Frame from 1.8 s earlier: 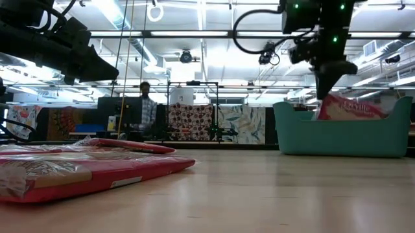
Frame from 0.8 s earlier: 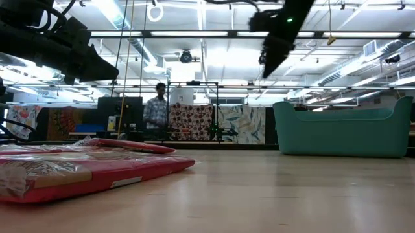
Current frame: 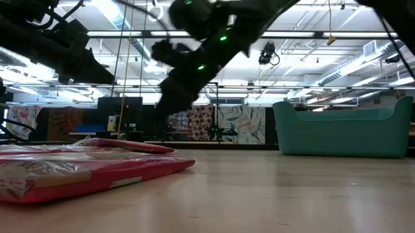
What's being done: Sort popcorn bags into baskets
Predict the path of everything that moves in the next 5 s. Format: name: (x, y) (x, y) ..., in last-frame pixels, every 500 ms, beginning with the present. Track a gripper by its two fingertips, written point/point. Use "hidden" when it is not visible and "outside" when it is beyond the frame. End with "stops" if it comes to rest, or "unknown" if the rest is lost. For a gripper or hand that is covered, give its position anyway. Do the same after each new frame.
red popcorn bag: (128, 146) (128, 146) (134, 142) (141, 138) (154, 130) (194, 109) (233, 88) (260, 85) (303, 94) (341, 105) hidden
robot's right gripper: (149, 119)/(154, 114) (123, 142)/(126, 133) (122, 147)/(125, 138) (132, 138)/(132, 137) (143, 115)/(143, 115) (177, 90)/(177, 90) (221, 71)/(221, 71) (247, 71)/(247, 71) (289, 78)/(289, 78) (328, 97)/(328, 97) (332, 110)/(330, 104)

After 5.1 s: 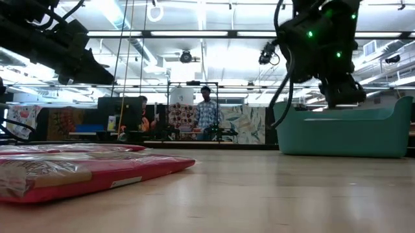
red popcorn bag: (84, 175) (84, 175) (84, 175) (84, 175) (84, 175) (162, 165) (228, 157) (241, 156) (241, 156) (237, 154) (234, 143)
robot's right gripper: (332, 106)/(329, 100) (288, 72)/(289, 68) (220, 70)/(223, 70) (178, 81)/(180, 84) (116, 125)/(117, 129) (195, 164)/(192, 162) (252, 143)/(249, 140) (201, 121)/(198, 116) (228, 163)/(225, 155) (237, 167)/(237, 167) (223, 135)/(223, 134)

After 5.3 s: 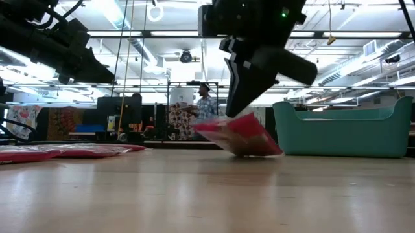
red popcorn bag: (239, 135) (237, 155) (237, 155) (237, 155) (236, 155) (250, 126) (267, 94) (293, 57) (318, 56) (298, 67) (299, 70)
robot's right gripper: (231, 116)/(231, 116) (246, 151)/(245, 150) (250, 151)/(246, 147) (250, 159)/(245, 151) (254, 164)/(254, 164) (257, 90)/(257, 90) (283, 49)/(283, 49) (312, 16)/(312, 17) (326, 22)/(326, 22) (305, 30)/(305, 30) (299, 39)/(299, 39)

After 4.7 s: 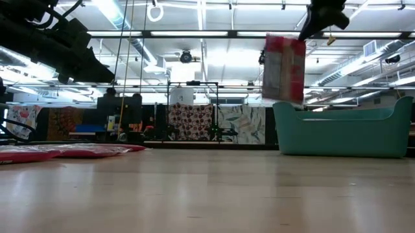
red popcorn bag: (284, 69) (309, 71) (320, 87) (329, 101) (335, 112) (340, 119) (340, 119) (346, 118) (350, 119) stops
robot's right gripper: (300, 39)/(299, 39) (312, 37)/(312, 36) (336, 54)/(336, 54) (332, 76)/(332, 76) (315, 114)/(315, 114) (310, 106)/(312, 106) (313, 104)/(316, 102) (333, 117)/(326, 115) (334, 123)/(332, 122) (333, 101)/(331, 100) (251, 78)/(253, 77)

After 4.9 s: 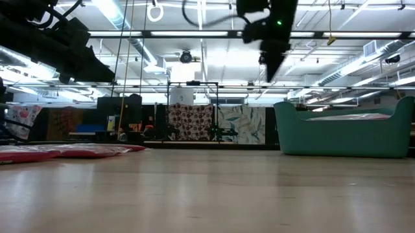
red popcorn bag: (105, 148) (105, 148) (105, 148) (105, 148) (125, 149) (145, 149) (153, 150) (157, 150) (160, 150) (163, 151) (163, 151)
red popcorn bag: (83, 151) (83, 151) (83, 151) (83, 151) (81, 151) (80, 151) (80, 151) (76, 152) (71, 152) (67, 152) (67, 152)
red popcorn bag: (23, 155) (23, 155) (23, 155) (23, 155) (23, 155) (23, 155) (23, 155) (21, 154) (18, 154) stops
robot's left gripper: (111, 79)/(115, 76) (112, 81)/(116, 78) (113, 108)/(118, 105) (108, 132)/(114, 131) (121, 146)/(127, 144) (153, 123)/(157, 122) (142, 148)/(147, 148) (156, 151)/(160, 149) (159, 149)/(163, 147) (163, 146)/(167, 143) (158, 147)/(162, 146)
robot's right gripper: (268, 82)/(269, 81) (204, 57)/(207, 61) (208, 85)/(210, 88) (204, 74)/(204, 76) (206, 67)/(205, 70) (209, 76)/(209, 77) (211, 86)/(211, 86) (203, 135)/(203, 129) (181, 150)/(181, 135) (182, 152)/(182, 138) (169, 142)/(170, 131)

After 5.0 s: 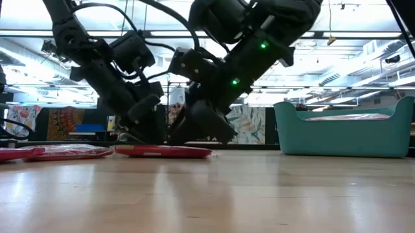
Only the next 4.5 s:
red popcorn bag: (163, 151) (163, 151) (174, 153) (175, 152) (176, 151) (175, 150) (187, 139) (219, 99) (272, 77) (321, 89)
robot's left gripper: (158, 147)/(162, 146) (155, 154)/(158, 154) (161, 154)/(165, 154) (161, 155)/(164, 154) (163, 154)/(167, 153) (164, 154)/(167, 152) (169, 133)/(171, 131) (180, 78)/(183, 75) (178, 76)/(181, 73) (176, 79)/(179, 77)
robot's right gripper: (169, 142)/(170, 131) (174, 148)/(173, 137) (186, 157)/(183, 145) (189, 145)/(186, 132) (184, 160)/(181, 149) (183, 154)/(181, 141) (189, 149)/(189, 147) (215, 95)/(215, 94) (269, 76)/(269, 74) (320, 89)/(319, 87)

